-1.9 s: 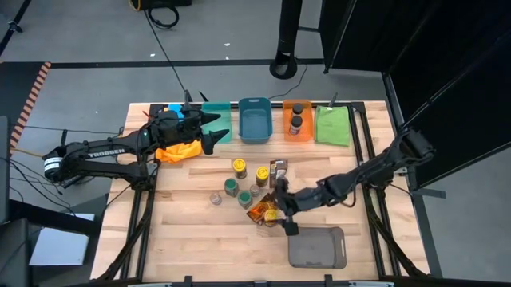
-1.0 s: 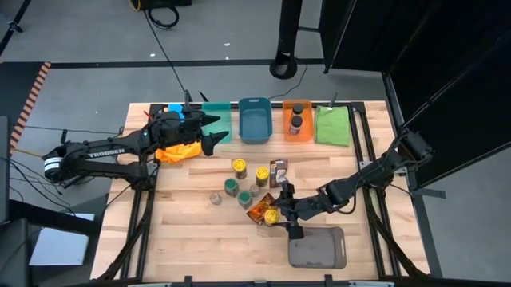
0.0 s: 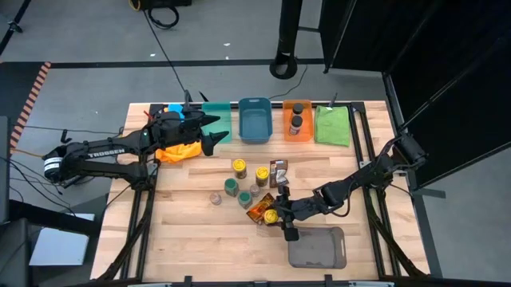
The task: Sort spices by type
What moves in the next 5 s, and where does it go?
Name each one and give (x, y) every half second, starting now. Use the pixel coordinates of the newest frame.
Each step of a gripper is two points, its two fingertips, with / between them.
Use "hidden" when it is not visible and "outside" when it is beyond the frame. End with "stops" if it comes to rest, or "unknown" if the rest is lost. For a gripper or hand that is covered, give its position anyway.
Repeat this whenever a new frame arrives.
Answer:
yellow-lidded spice jar: (270, 217) (277, 217) (293, 218) (309, 225) (324, 234) stops
robot's right gripper: (267, 223)/(265, 210) (262, 217)/(262, 203) (283, 210)/(284, 196) (308, 229)/(310, 217) (322, 232)/(326, 221) (320, 234)/(325, 223) (319, 236)/(325, 223) (321, 234)/(328, 223) (321, 233)/(328, 222) (321, 234)/(329, 222) (321, 229)/(329, 216)

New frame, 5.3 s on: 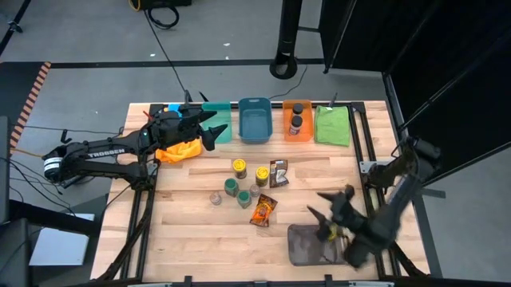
yellow-lidded spice jar: (262, 176) (262, 176) (262, 176) (262, 176) hidden hidden hidden (264, 172) (297, 210) (323, 242) (327, 244)
robot's right gripper: (308, 206)/(317, 193) (271, 182)/(279, 168) (256, 174)/(261, 159) (253, 181)/(258, 165) (257, 178)/(261, 163) (257, 181)/(261, 166) (258, 179)/(261, 168) (261, 174)/(264, 162) (296, 210)/(299, 197) (321, 241)/(327, 230) (329, 251)/(335, 240)

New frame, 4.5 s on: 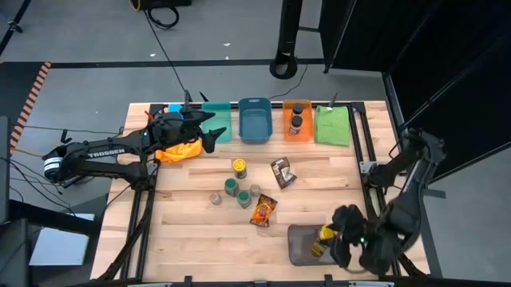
yellow-lidded spice jar: (323, 242) (327, 244) (331, 246) stops
robot's right gripper: (321, 241)/(327, 230) (329, 251)/(335, 240) (330, 249)/(337, 238) (330, 252)/(338, 238) (334, 243)/(342, 229) (298, 182)/(305, 166) (244, 166)/(246, 150) (232, 167)/(234, 152) (234, 168)/(236, 155) stops

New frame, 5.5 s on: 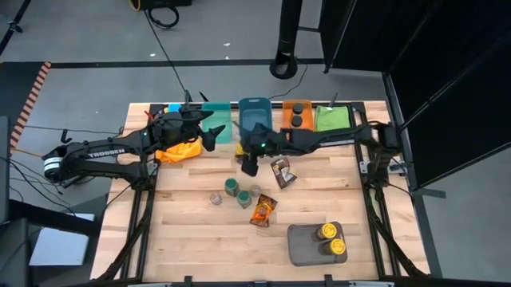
yellow-lidded spice jar: (242, 152) (257, 148) (279, 178) (300, 209) (304, 217) (309, 225) (309, 227) (307, 230) (303, 238) (299, 235) (299, 233)
robot's right gripper: (236, 155)/(240, 144) (252, 150)/(256, 138) (274, 181)/(278, 168) (296, 210)/(301, 197) (304, 220)/(310, 209) (303, 227)/(308, 216) (303, 228)/(307, 217) (303, 231)/(305, 218) (298, 247)/(298, 233) (295, 242)/(296, 228) (295, 237)/(297, 223)

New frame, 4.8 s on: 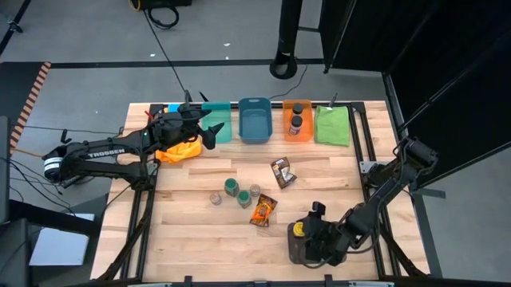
brown spice packet: (283, 172) (283, 172) (283, 172) (283, 172) (283, 172) (283, 172) (283, 172) (283, 173) (282, 175) (281, 176) (272, 170)
robot's right gripper: (294, 237)/(297, 223) (295, 239)/(297, 224) (294, 240)/(297, 225) (294, 242)/(298, 223) (294, 236)/(298, 216) (293, 183)/(303, 169) (284, 168)/(296, 157) (282, 169)/(294, 160) (276, 171)/(286, 163) (278, 169)/(281, 167) (273, 165)/(273, 165)

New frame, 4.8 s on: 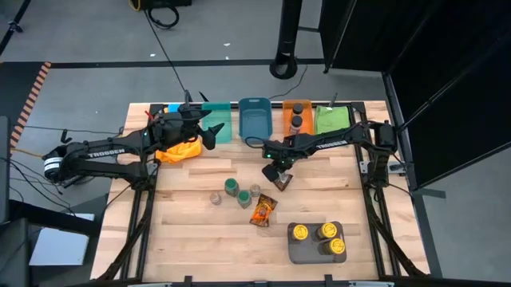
brown spice packet: (279, 176) (260, 161) (259, 121) (260, 117) (261, 112) (260, 114) (258, 117) (256, 120) stops
robot's right gripper: (277, 169)/(278, 168) (261, 151)/(261, 151) (261, 113)/(261, 113) (266, 94)/(266, 94) (265, 101)/(265, 101) (265, 102)/(266, 101) (264, 101)/(268, 100) (251, 94)/(255, 91) (264, 175)/(261, 168) (273, 208)/(264, 195) (272, 214)/(263, 200)

